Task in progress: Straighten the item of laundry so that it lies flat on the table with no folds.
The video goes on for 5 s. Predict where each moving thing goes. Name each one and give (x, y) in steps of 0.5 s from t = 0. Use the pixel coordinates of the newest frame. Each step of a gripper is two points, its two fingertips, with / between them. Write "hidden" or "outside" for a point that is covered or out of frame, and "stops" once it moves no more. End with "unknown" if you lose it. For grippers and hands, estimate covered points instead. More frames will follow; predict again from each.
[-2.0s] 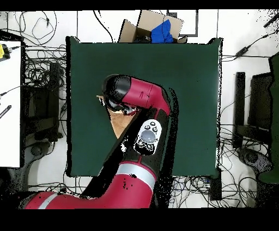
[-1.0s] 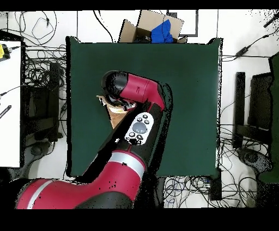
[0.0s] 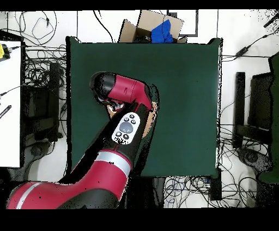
gripper: (121, 101)/(124, 109) (119, 99)/(121, 107) (116, 97)/(118, 104) (111, 96)/(114, 104) (111, 96)/(113, 104) (111, 96)/(113, 103) (122, 90)/(124, 99) (141, 82)/(142, 91) (148, 72)/(150, 81) (139, 79)/(145, 85) (122, 80)/(128, 86)

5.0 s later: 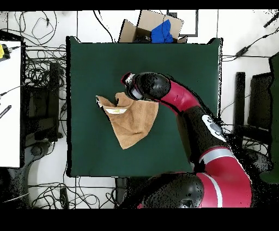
gripper: (124, 80)/(130, 86) (111, 78)/(118, 84) (109, 81)/(116, 86) (109, 83)/(116, 88) (109, 84)/(117, 89) (111, 84)/(119, 89) (120, 82)/(126, 88) (121, 84)/(128, 89) (121, 86)/(128, 90) (122, 88)/(129, 92) (123, 89)/(130, 94)

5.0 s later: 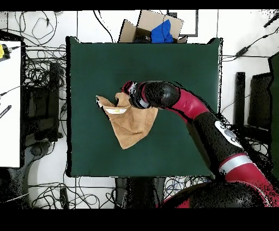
gripper: (123, 89)/(130, 94) (124, 89)/(130, 94) (125, 91)/(131, 96) (123, 95)/(130, 99) (123, 97)/(129, 101) (126, 94)/(133, 99) (128, 91)/(135, 96) (128, 92)/(134, 96) (126, 96)/(132, 100) (123, 97)/(130, 100) (119, 97)/(126, 100)

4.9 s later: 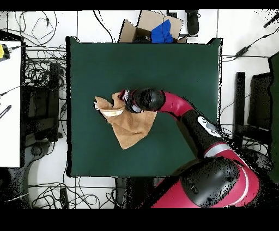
gripper: (119, 97)/(126, 100) (119, 96)/(126, 99) (120, 95)/(126, 99) (120, 95)/(126, 98) (121, 93)/(128, 96) (123, 92)/(129, 96) (124, 92)/(131, 95) (132, 95)/(132, 95) (130, 94)/(130, 94) (128, 95)/(128, 95) (125, 91)/(131, 95)

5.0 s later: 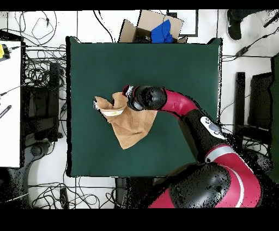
tan towel: (128, 117) (128, 117) (128, 117) (128, 117) (127, 117) (127, 117) (128, 117) (128, 116) (129, 115) (131, 115) (135, 114)
gripper: (125, 91)/(131, 95) (125, 90)/(131, 94) (123, 92)/(130, 96) (118, 93)/(125, 96) (116, 92)/(123, 95) (120, 93)/(120, 93) (120, 92)/(120, 92) (123, 89)/(123, 89) (141, 94)/(141, 94) (152, 100)/(152, 100) (157, 108)/(157, 108)

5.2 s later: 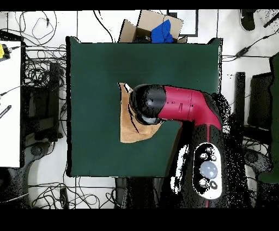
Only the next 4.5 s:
tan towel: (139, 114) (144, 112) (148, 111) (148, 111) (147, 112) (142, 111) (132, 108) (127, 107) (130, 109) (132, 109)
gripper: (161, 112)/(161, 112) (165, 108)/(165, 108) (171, 99)/(171, 99) (169, 95)/(169, 95) (159, 94)/(159, 94) (133, 94)/(133, 94) (113, 108)/(113, 108) (134, 107)/(134, 107) (158, 108)/(158, 108) (163, 109)/(163, 109)

